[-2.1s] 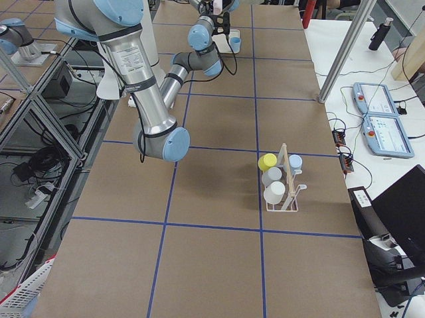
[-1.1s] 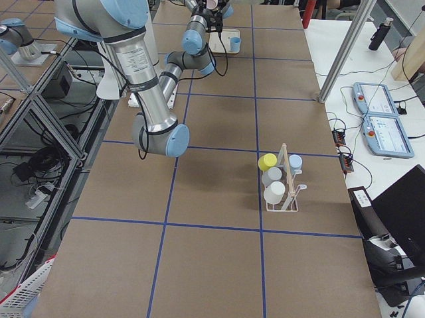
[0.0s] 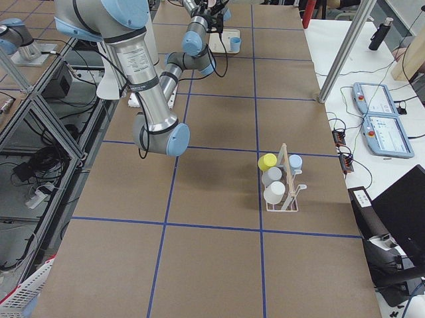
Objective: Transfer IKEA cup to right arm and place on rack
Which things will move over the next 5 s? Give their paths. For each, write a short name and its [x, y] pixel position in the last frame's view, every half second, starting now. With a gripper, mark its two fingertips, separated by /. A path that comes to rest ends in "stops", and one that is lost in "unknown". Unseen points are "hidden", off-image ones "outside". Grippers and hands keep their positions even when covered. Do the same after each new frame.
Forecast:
pink cup: [212, 2] [212, 2] [212, 2] [212, 2] [212, 2] [216, 3] [220, 5] [231, 19] [252, 51] [272, 83] [284, 108]
robot's left gripper: outside outside outside outside outside outside [201, 6]/outside [218, 19]/[225, 6] [240, 21]/[244, 14] [250, 19]/[253, 17] [256, 15]/[257, 18]
robot's right gripper: outside/[208, 10] outside/[209, 9] outside/[210, 9] outside/[210, 7] outside/[211, 5] outside/[211, 5] outside/[215, 5] [230, 19]/[231, 33] [250, 48]/[253, 63] [272, 72]/[275, 85] [284, 93]/[289, 105]

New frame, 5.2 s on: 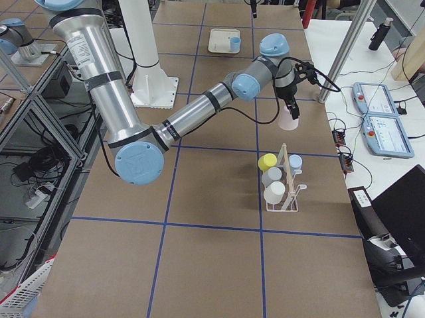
pink cup: [288, 119] [297, 135] [305, 151] [308, 162] [307, 167] [306, 171] [304, 172] [302, 173] [301, 173] stops
robot's left gripper: [255, 12]/[255, 18] [252, 10]/[252, 17] [251, 10]/[251, 16] [251, 10]/[251, 16] [250, 10]/[251, 17] [250, 10]/[251, 17] [250, 11]/[251, 18] [250, 11]/[250, 18] [250, 12]/[250, 19] [249, 13]/[249, 20] [248, 16]/[247, 22]
robot's right gripper: [289, 105]/[295, 116] [310, 126]/[315, 139] [315, 143]/[320, 156] [314, 151]/[318, 165] [313, 156]/[317, 170] [312, 162]/[316, 176] [311, 161]/[315, 175] [308, 163]/[312, 177] [307, 162]/[311, 176] [305, 158]/[310, 176] [305, 150]/[311, 169]

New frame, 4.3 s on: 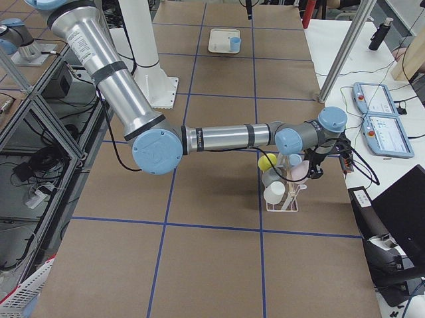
light blue cup: [235, 44] [235, 44] [235, 44] [235, 43] [234, 42] [234, 40] [229, 41] [225, 41] [222, 39] [222, 32] [225, 19]
robot's left gripper: [249, 13]/[250, 19] [248, 14]/[248, 20] [245, 22]/[244, 28] [236, 34]/[235, 40] [234, 38]/[234, 43] [233, 38]/[233, 38] [237, 27]/[237, 28] [229, 36]/[229, 36] [221, 39]/[221, 39] [220, 36]/[220, 35] [221, 24]/[221, 23]
robot's right gripper: [305, 162]/[310, 176] [304, 155]/[310, 174] [306, 143]/[312, 162] [306, 138]/[312, 157] [304, 137]/[310, 156] [298, 124]/[302, 143] [278, 104]/[280, 123] [260, 80]/[259, 98] [242, 54]/[240, 73] [231, 35]/[229, 55] [222, 25]/[222, 45]

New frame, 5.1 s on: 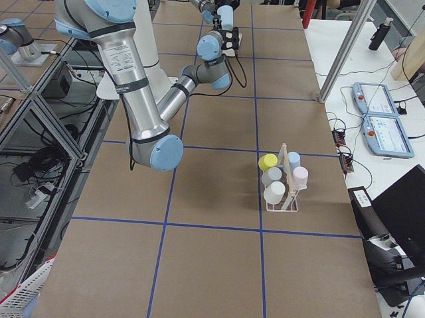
light blue cup: [226, 17] [224, 12] [222, 7] [221, 3] [219, 2] [218, 2] [217, 2] [216, 2] [216, 2] [219, 5] [232, 17]
robot's left gripper: [221, 21]/[221, 21] [216, 6]/[217, 6] outside outside outside outside outside outside outside [201, 1]/outside [197, 3]/outside
robot's right gripper: [221, 23]/[221, 43] [213, 4]/[215, 24] outside/[212, 14] outside/[213, 11] outside/[213, 9] outside/[214, 9] outside/[214, 10] outside/[214, 10] outside/[215, 8] outside/[215, 6] outside/[217, 6]

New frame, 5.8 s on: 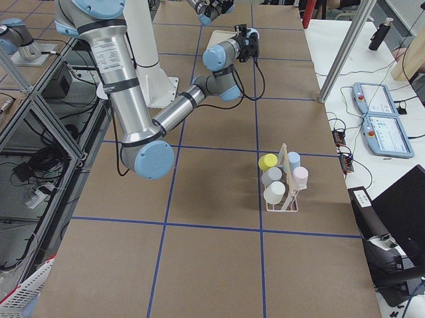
light blue cup: [252, 37] [280, 91] [295, 129] [303, 158] [305, 171] [306, 178] [307, 185] [304, 188] [302, 190] [302, 192] [301, 193]
robot's left gripper: [212, 20]/[222, 7] [222, 32]/[229, 19] [238, 33]/[242, 24] [253, 21]/[255, 18] [256, 12]/[256, 13] [256, 8]/[254, 10] stops
robot's right gripper: [258, 44]/[260, 60] [285, 86]/[288, 100] [295, 127]/[299, 141] [306, 154]/[310, 169] [318, 163]/[323, 178] [314, 170]/[319, 184] [311, 175]/[316, 190] [307, 177]/[312, 192] [304, 180]/[308, 194] [303, 177]/[309, 196] [305, 167]/[312, 186]

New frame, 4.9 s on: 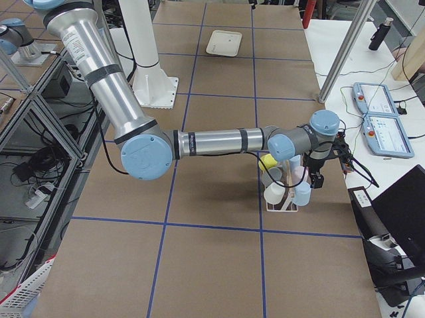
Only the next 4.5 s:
robot's left gripper: [256, 6]/[254, 10] outside/[252, 5] outside outside/[238, 0] outside stops
robot's right gripper: [306, 168]/[313, 187] [288, 166]/[294, 186] [265, 180]/[268, 202] [261, 184]/[263, 205] [260, 186]/[262, 208] [257, 186]/[258, 207] [252, 186]/[254, 206] [250, 187]/[251, 208] [244, 193]/[245, 215] [241, 195]/[242, 217]

